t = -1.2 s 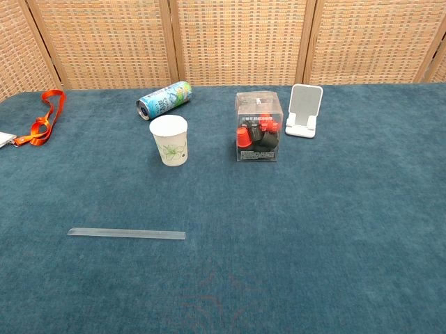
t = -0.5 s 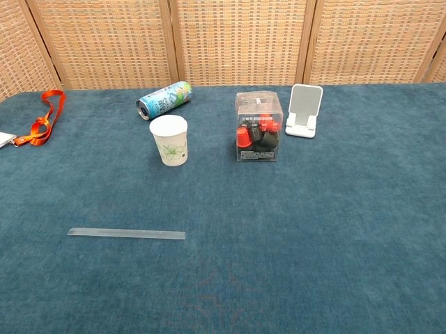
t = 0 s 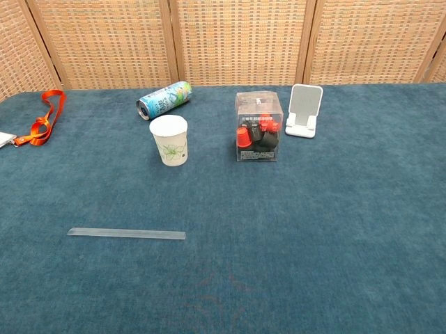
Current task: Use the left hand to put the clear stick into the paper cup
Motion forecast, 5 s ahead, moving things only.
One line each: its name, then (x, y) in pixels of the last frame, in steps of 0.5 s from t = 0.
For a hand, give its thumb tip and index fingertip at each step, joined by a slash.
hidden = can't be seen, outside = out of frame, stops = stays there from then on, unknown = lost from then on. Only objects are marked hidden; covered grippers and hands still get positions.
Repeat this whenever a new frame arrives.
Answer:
clear plastic stick: (127, 234) (127, 234) (127, 234) (127, 234) (127, 234) (127, 234) (126, 228) (128, 199) (139, 110) (166, 63) (187, 66)
left robot hand: outside (36, 192)/(65, 153) (93, 211)/(114, 187) (118, 223)/(133, 206) (134, 235)/(146, 221) (138, 239)/(146, 227) (138, 238)/(140, 230) (140, 207)/(139, 200) (148, 114)/(145, 106) (174, 64)/(169, 57) (195, 67)/(191, 59)

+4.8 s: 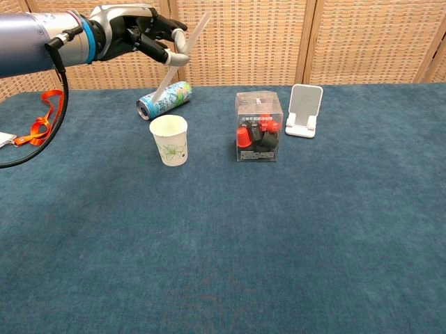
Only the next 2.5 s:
clear plastic stick: (181, 58) (197, 79) (191, 90) (185, 125) stops
left robot hand: (188, 60)/(183, 52) (206, 77)/(201, 70) (196, 88)/(195, 81) (170, 89)/(168, 52) (101, 95)/(106, 35) outside

